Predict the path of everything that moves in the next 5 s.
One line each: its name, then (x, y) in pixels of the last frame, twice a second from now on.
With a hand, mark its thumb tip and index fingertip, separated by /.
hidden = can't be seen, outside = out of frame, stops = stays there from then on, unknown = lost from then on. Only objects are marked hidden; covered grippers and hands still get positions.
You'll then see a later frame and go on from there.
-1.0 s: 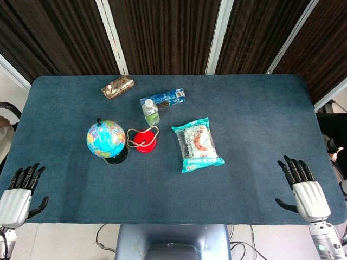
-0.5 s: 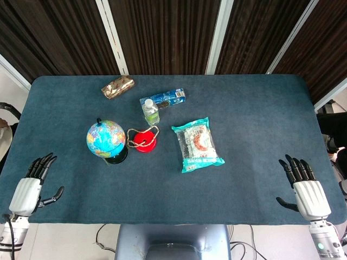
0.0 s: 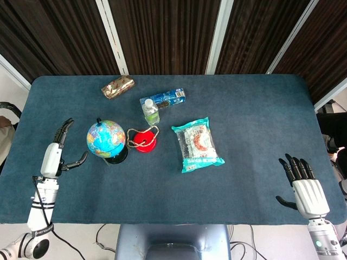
left robot hand: (87, 152)/(73, 121) (94, 148)/(80, 117) (98, 147)/(85, 117) (99, 147)/(85, 118) (95, 146)/(82, 117) (90, 145)/(75, 116) (82, 144)/(65, 116) (85, 149)/(69, 119) (101, 152)/(87, 122) (104, 148)/(89, 119) (98, 147)/(83, 119)

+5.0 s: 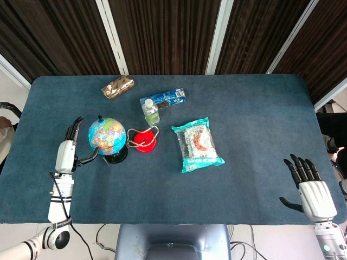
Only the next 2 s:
left robot hand: (98, 147)/(83, 119) (93, 144)/(78, 117) (89, 142)/(73, 115) (83, 147)/(68, 120) (59, 173)/(50, 144)

